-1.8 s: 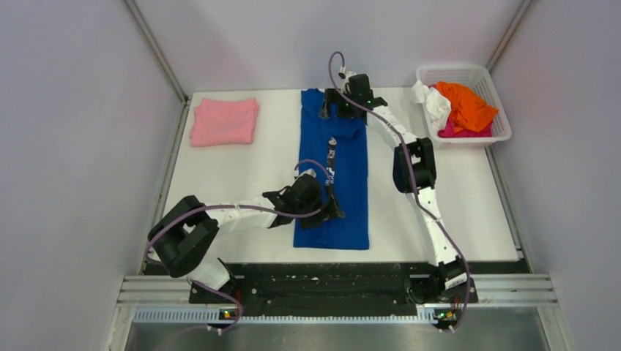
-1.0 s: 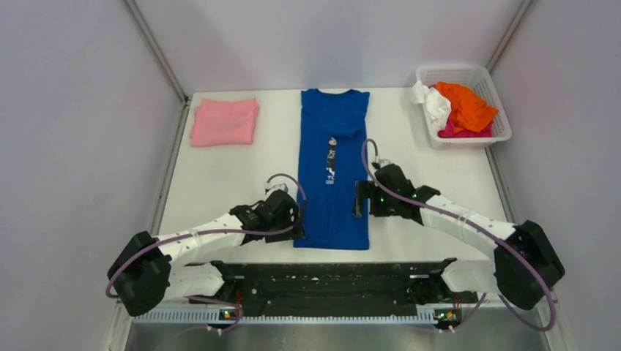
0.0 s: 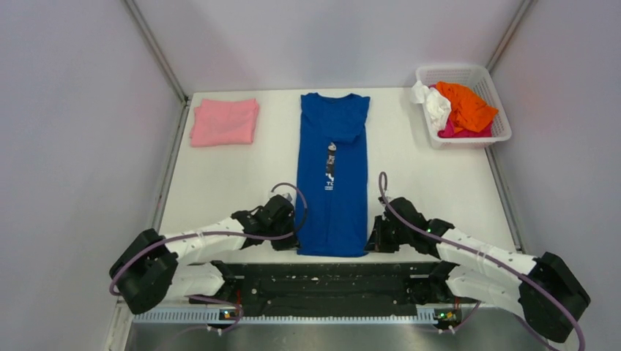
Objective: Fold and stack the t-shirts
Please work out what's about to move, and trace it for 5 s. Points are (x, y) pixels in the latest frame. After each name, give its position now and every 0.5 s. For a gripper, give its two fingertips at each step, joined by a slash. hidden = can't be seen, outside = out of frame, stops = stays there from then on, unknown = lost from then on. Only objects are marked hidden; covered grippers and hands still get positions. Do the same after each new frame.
blue t-shirt: (333, 175) (333, 162) (333, 148) (333, 145) (333, 142) (333, 142) (332, 140) (331, 138) (331, 138) (328, 138) (324, 143)
robot's left gripper: (300, 246)/(300, 246) (311, 201)/(311, 201) (310, 155)/(310, 155) (311, 144)/(311, 144) (301, 143)/(312, 135) (287, 156)/(306, 143) (270, 181)/(290, 168) (281, 180)/(296, 170) (292, 175)/(293, 175) (292, 175)/(292, 175) (290, 184)/(290, 184)
robot's right gripper: (364, 248)/(364, 248) (360, 213)/(360, 213) (362, 161)/(362, 161) (359, 151)/(359, 151) (359, 141)/(370, 146) (336, 143)/(354, 147) (297, 143)/(311, 145) (298, 137)/(315, 139) (304, 138)/(321, 138) (288, 133)/(303, 135) (292, 131)/(309, 133)

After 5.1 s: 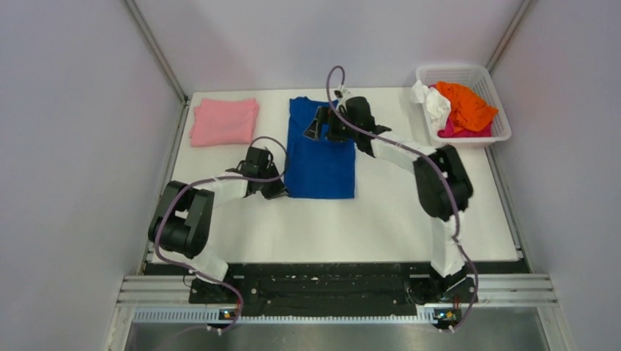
blue t-shirt: (321, 149) (317, 164) (316, 164) (316, 165) (314, 167) (313, 170) (314, 177) (320, 186) (322, 179) (322, 173) (322, 168)
robot's left gripper: (289, 192)/(289, 192) (287, 211)/(287, 211) (286, 211)/(286, 211) (284, 210)/(284, 210) (281, 214)/(281, 214) (281, 216)/(281, 216) (281, 225)/(281, 225) (277, 201)/(277, 201) (285, 155)/(285, 155) (294, 140)/(294, 140) (292, 137)/(302, 133)
robot's right gripper: (304, 134)/(323, 135) (312, 158)/(330, 157) (306, 158)/(324, 158) (316, 149)/(335, 148) (347, 214)/(365, 214) (340, 220)/(345, 220) (344, 230)/(344, 230) (347, 208)/(347, 208) (360, 177)/(360, 177) (359, 164)/(359, 164) (356, 149)/(366, 154)

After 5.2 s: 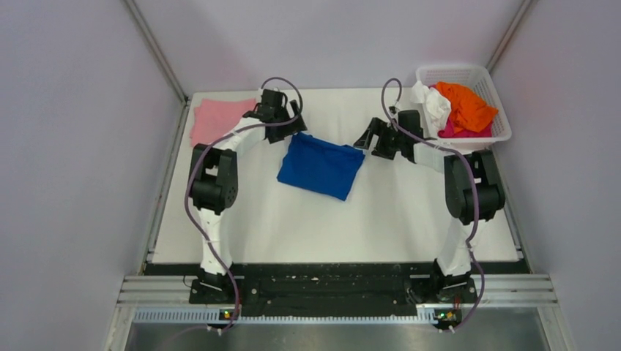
blue t-shirt: (321, 167) (321, 167) (319, 169) (323, 190) (324, 198) (323, 195) (324, 194) (321, 185) (291, 150) (249, 114) (237, 98)
robot's left gripper: (284, 137)/(305, 128) (297, 149)/(317, 139) (296, 168)/(315, 158) (299, 190)/(321, 183) (298, 174)/(319, 165) (284, 163)/(307, 154) (276, 201)/(299, 193) (293, 181)/(293, 181) (259, 128)/(260, 128) (231, 96)/(231, 96) (228, 76)/(228, 76)
robot's right gripper: (355, 145)/(371, 152) (328, 153)/(345, 157) (324, 152)/(340, 157) (330, 165)/(347, 167) (335, 201)/(352, 205) (337, 180)/(356, 183) (369, 175)/(393, 181) (379, 179)/(405, 185) (383, 179)/(409, 185) stops

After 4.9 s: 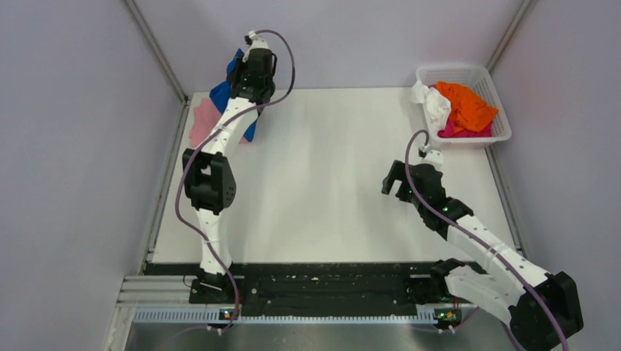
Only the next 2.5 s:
blue t-shirt: (237, 97) (236, 107) (230, 117) (224, 117) stops
robot's left gripper: (228, 78)/(228, 78) (220, 89)/(220, 89) (200, 107)/(200, 107) (188, 112)/(212, 103) (225, 149)/(250, 137) (237, 178)/(261, 167)

